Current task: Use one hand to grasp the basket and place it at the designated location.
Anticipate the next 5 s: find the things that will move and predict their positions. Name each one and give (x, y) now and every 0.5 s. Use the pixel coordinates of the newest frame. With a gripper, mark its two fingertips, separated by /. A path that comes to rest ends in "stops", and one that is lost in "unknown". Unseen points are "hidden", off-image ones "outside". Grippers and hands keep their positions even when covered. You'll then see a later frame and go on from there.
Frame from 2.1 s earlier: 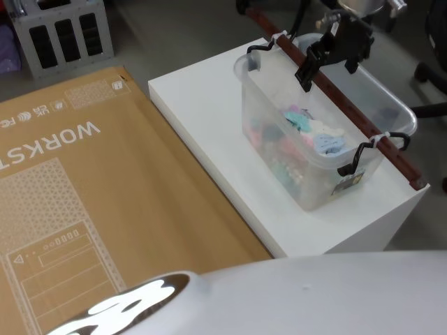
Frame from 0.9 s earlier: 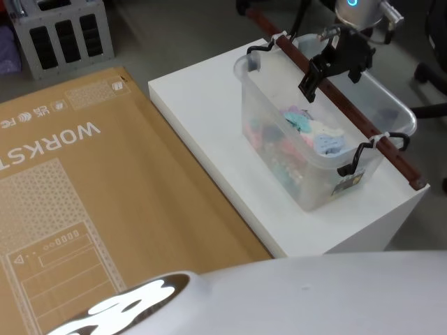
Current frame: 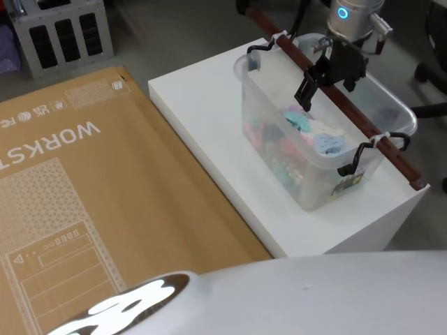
clear plastic basket with wooden handle: (322, 124) (322, 124) (322, 124) (323, 122) (322, 112) (317, 96) (314, 79) (304, 60) (285, 48) (262, 42) (236, 42)
black two-finger gripper: (306, 109)/(350, 89) (309, 106)/(346, 90) (318, 104)/(338, 93) (322, 101)/(334, 92) (320, 91)/(333, 81) (316, 73)/(329, 64) (314, 54)/(326, 45) (304, 33)/(316, 24) (283, 18)/(294, 10) (260, 13)/(270, 4) (235, 12)/(244, 3)

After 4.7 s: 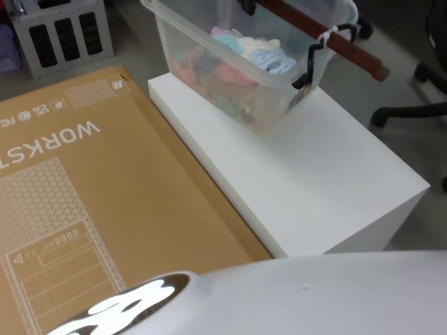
clear plastic basket with wooden handle: (251, 42) (226, 42) (200, 45) (175, 48) (154, 52) (136, 57) (119, 68) (111, 81) (102, 94) (95, 106) (90, 124)
black two-finger gripper: (249, 13)/(258, 3) (226, 12)/(234, 2) (204, 14)/(211, 4) (183, 16)/(188, 6) (164, 22)/(168, 10) (148, 27)/(151, 14) (129, 38)/(132, 24) (117, 52)/(119, 38) (105, 66)/(107, 51) (94, 80)/(96, 64) (86, 99)/(86, 82)

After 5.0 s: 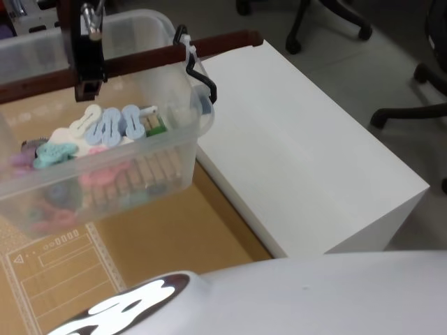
clear plastic basket with wooden handle: (90, 124) (88, 144) (82, 154) (81, 166) (84, 178) (89, 189) (92, 201) (96, 211) (99, 217) (99, 220) (98, 224)
black two-finger gripper: (86, 99)/(86, 82) (85, 124)/(83, 106) (79, 135)/(78, 117) (80, 149)/(78, 132) (85, 163)/(82, 146) (92, 176)/(88, 159) (94, 189)/(90, 173) (98, 200)/(94, 183) (103, 207)/(97, 190) (104, 210)/(98, 194) (104, 214)/(99, 198)

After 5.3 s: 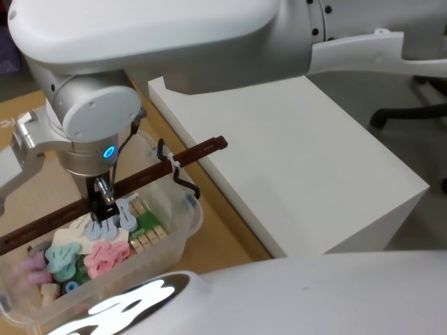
black two-finger gripper: (105, 217)/(99, 202) (107, 218)/(101, 202) (117, 229)/(96, 192) (119, 240)/(88, 181) (111, 236)/(80, 174) (101, 228)/(73, 168) (102, 221)/(73, 160) (92, 214)/(61, 154) (91, 204)/(57, 142) (105, 203)/(69, 141) (115, 213)/(80, 153)

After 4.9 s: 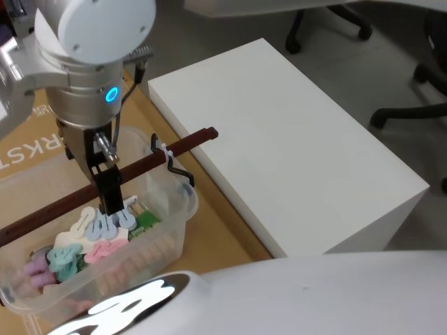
black two-finger gripper: (114, 212)/(79, 151) (117, 219)/(84, 159) (119, 226)/(88, 167) (120, 231)/(90, 173) (116, 235)/(88, 177) (115, 231)/(92, 184) (114, 228)/(96, 190) (113, 222)/(101, 199) (111, 216)/(104, 200) (109, 210)/(103, 194) (104, 207)/(98, 190)

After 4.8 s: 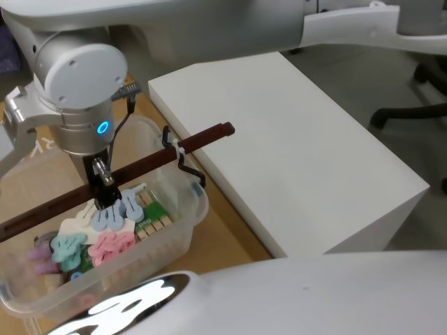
clear plastic basket with wooden handle: (99, 218) (89, 218) (85, 202) (82, 186) (84, 163) (88, 139) (103, 118) (124, 99) (158, 88) (194, 81) (225, 76)
black two-finger gripper: (108, 206)/(102, 190) (98, 208)/(93, 191) (92, 192)/(88, 175) (89, 177)/(87, 160) (91, 152)/(89, 136) (95, 128)/(94, 112) (110, 105)/(109, 90) (131, 87)/(132, 72) (163, 73)/(166, 59) (194, 63)/(199, 51) (225, 57)/(232, 45)

